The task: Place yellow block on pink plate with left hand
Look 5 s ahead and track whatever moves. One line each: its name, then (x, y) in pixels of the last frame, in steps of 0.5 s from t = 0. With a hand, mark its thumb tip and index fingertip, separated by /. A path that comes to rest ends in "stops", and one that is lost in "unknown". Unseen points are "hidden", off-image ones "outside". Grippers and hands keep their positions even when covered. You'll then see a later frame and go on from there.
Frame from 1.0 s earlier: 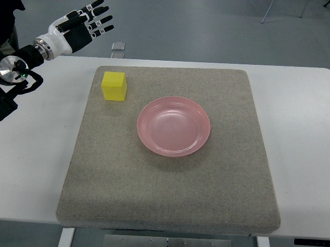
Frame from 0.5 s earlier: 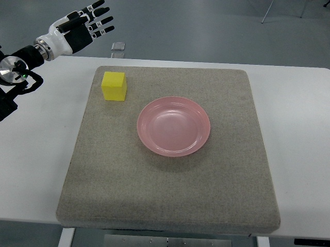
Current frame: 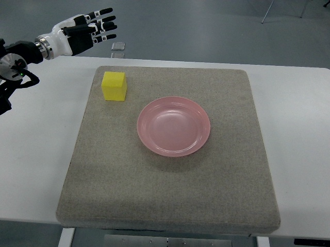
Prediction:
yellow block: (114, 86) (114, 86) (114, 86) (114, 86) (114, 86) (127, 87) (144, 88) (159, 101) (170, 117) (174, 122) (174, 123)
white and black robot hand: (95, 29)/(112, 10) (113, 65)/(119, 34) (109, 90)/(122, 58) (113, 98)/(128, 67) (112, 97)/(127, 73) (124, 97)/(139, 74) (140, 98)/(156, 74) (154, 110)/(173, 88) (164, 125)/(185, 105) (164, 126)/(192, 105) (162, 108)/(190, 71)

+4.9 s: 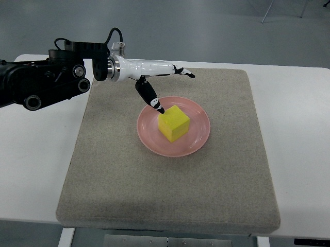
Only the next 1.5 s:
white and black robot hand: (163, 113)/(194, 77) (151, 75)/(160, 35) (131, 50)/(131, 20) (119, 36)/(114, 12)

